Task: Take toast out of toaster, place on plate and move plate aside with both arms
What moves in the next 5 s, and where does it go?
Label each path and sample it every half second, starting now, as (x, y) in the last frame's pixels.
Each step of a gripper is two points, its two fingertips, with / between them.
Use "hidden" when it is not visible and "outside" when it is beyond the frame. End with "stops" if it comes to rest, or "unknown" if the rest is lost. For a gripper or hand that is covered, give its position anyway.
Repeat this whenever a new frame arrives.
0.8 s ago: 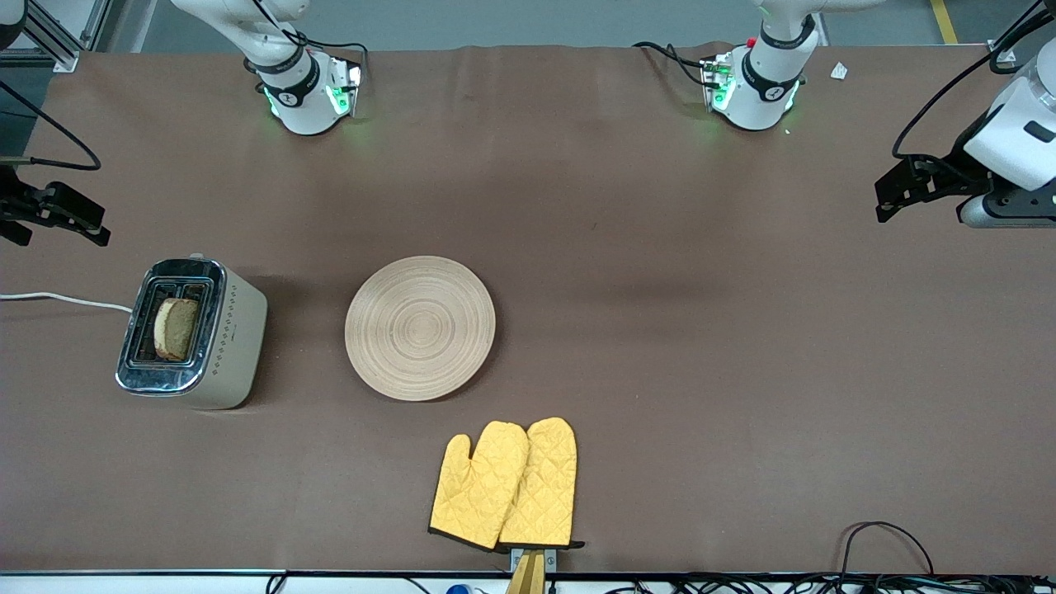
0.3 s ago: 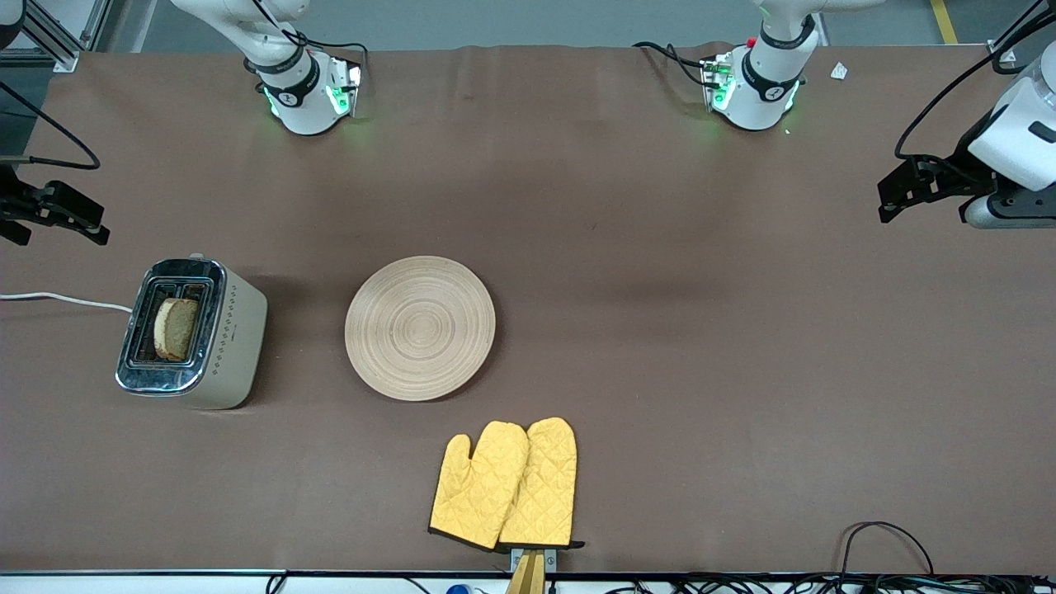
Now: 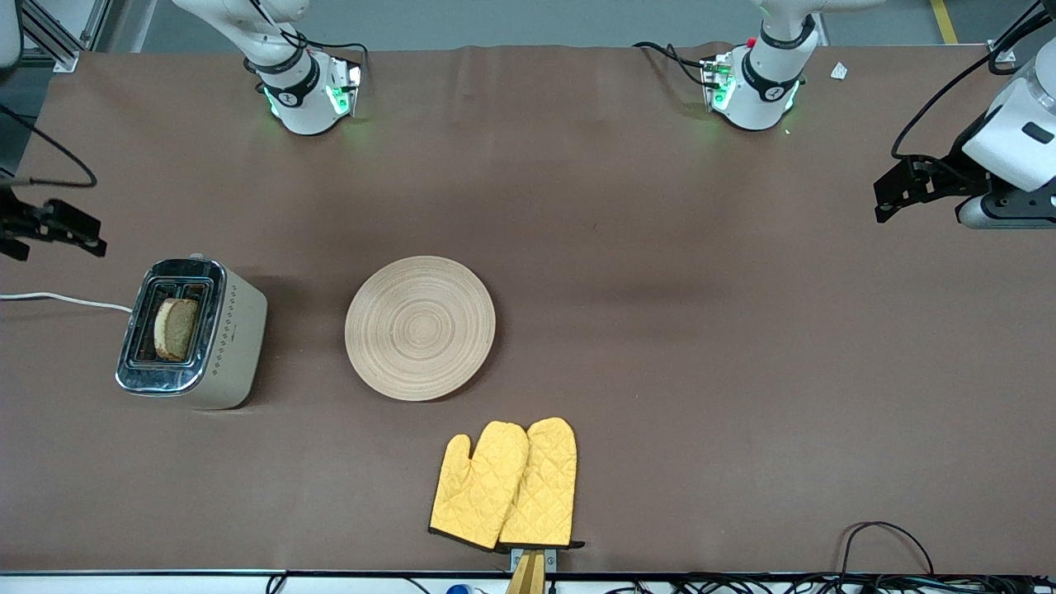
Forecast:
slice of toast: (175, 328) (175, 328) (175, 328) (171, 330) (194, 340) (345, 338) (373, 335) (391, 331) stops
robot's left gripper: (881, 217)/(955, 217) (881, 218)/(954, 218) (880, 217)/(954, 218) (880, 217)/(953, 218) (879, 217)/(952, 218) (878, 217)/(951, 218) (878, 217)/(951, 218) (811, 223)/(868, 229) (689, 300)/(718, 297) (555, 335)/(578, 329) (472, 325)/(499, 323)
robot's right gripper: (30, 254)/(101, 251) (117, 319)/(170, 317) (151, 319)/(185, 316) (163, 321)/(168, 321) (162, 319)/(169, 319) (333, 319)/(337, 319) (404, 312)/(407, 312) (391, 314)/(395, 313) (337, 316)/(368, 316) (262, 305)/(305, 304) (106, 282)/(158, 282)

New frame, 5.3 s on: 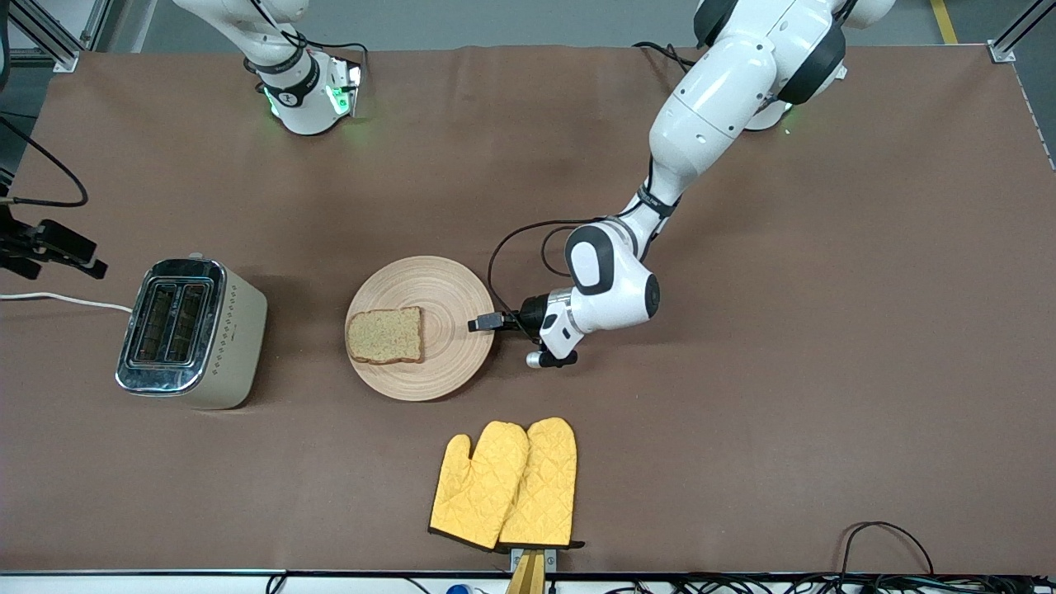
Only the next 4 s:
slice of toast: (384, 335) (384, 337) (447, 340) (532, 343) (649, 348) (742, 351) stops
round wooden plate: (419, 328) (419, 330) (489, 329) (576, 330) (688, 334) (777, 337) stops
robot's left gripper: (468, 327)/(492, 326) (480, 334)/(483, 334) (513, 347)/(516, 348) (686, 348)/(687, 350) (830, 343)/(830, 344) (851, 339)/(852, 344) (912, 342)/(935, 362) (868, 305)/(921, 323) (825, 227)/(896, 235)
robot's right gripper: (42, 274)/(103, 273) (21, 253)/(93, 249) (42, 252)/(115, 247) (57, 249)/(130, 243) (45, 247)/(118, 242) (12, 244)/(87, 242) stops

